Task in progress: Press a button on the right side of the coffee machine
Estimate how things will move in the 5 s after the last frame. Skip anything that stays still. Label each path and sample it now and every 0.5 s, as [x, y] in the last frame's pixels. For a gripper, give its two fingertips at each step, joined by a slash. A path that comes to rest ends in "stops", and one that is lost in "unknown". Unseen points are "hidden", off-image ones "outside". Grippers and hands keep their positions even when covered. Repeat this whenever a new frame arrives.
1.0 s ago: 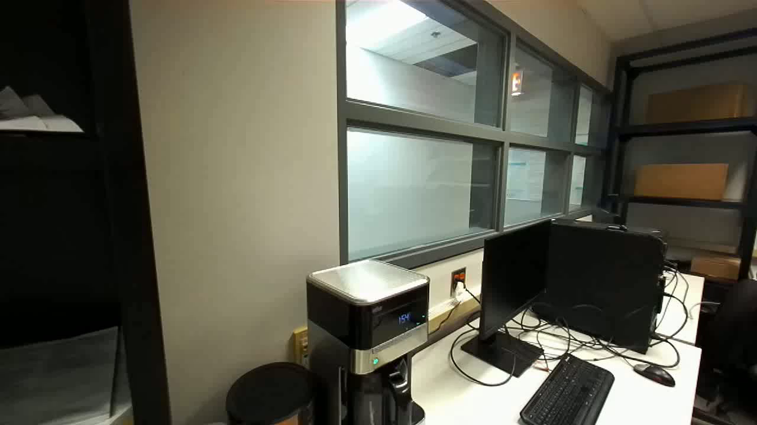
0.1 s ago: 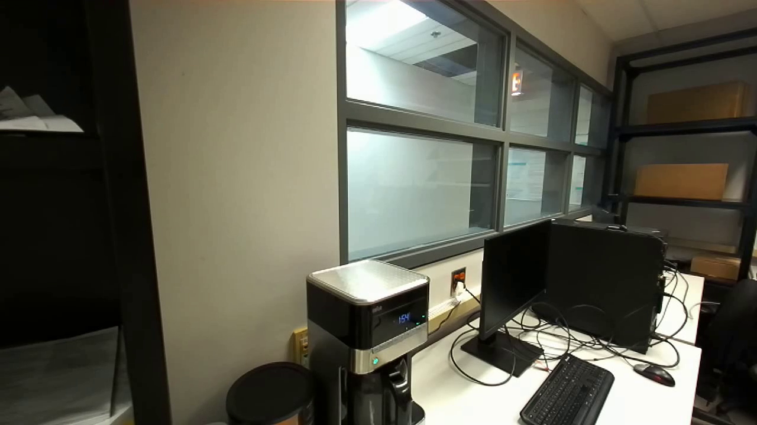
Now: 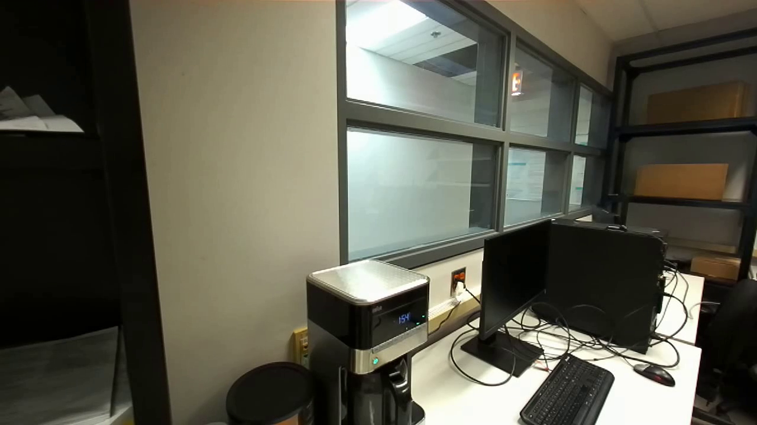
gripper: outside outside [651, 321]/[636, 340] [564, 318]/[558, 322] [515, 315]/[514, 315] [484, 325]/[483, 325] [460, 333]/[459, 333] [441, 328]/[441, 328] [430, 330]/[429, 330] stops

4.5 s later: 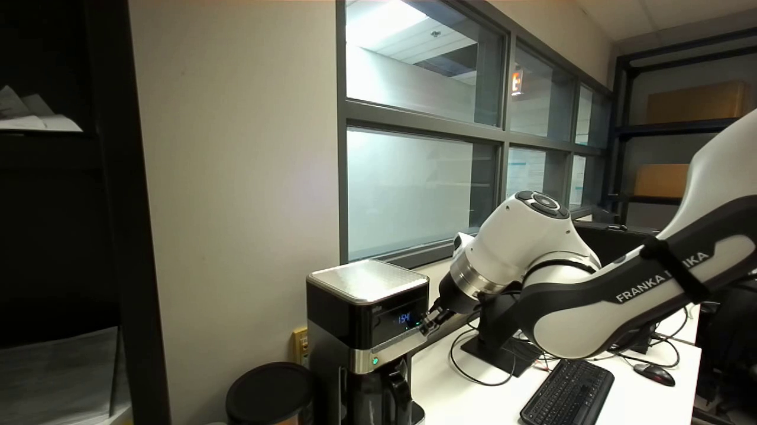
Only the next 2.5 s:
gripper: [424, 332]/[423, 332] [424, 331]/[424, 331] [427, 328]/[426, 329] [427, 331]/[427, 331] [443, 346]/[443, 346] [474, 357]/[474, 357]

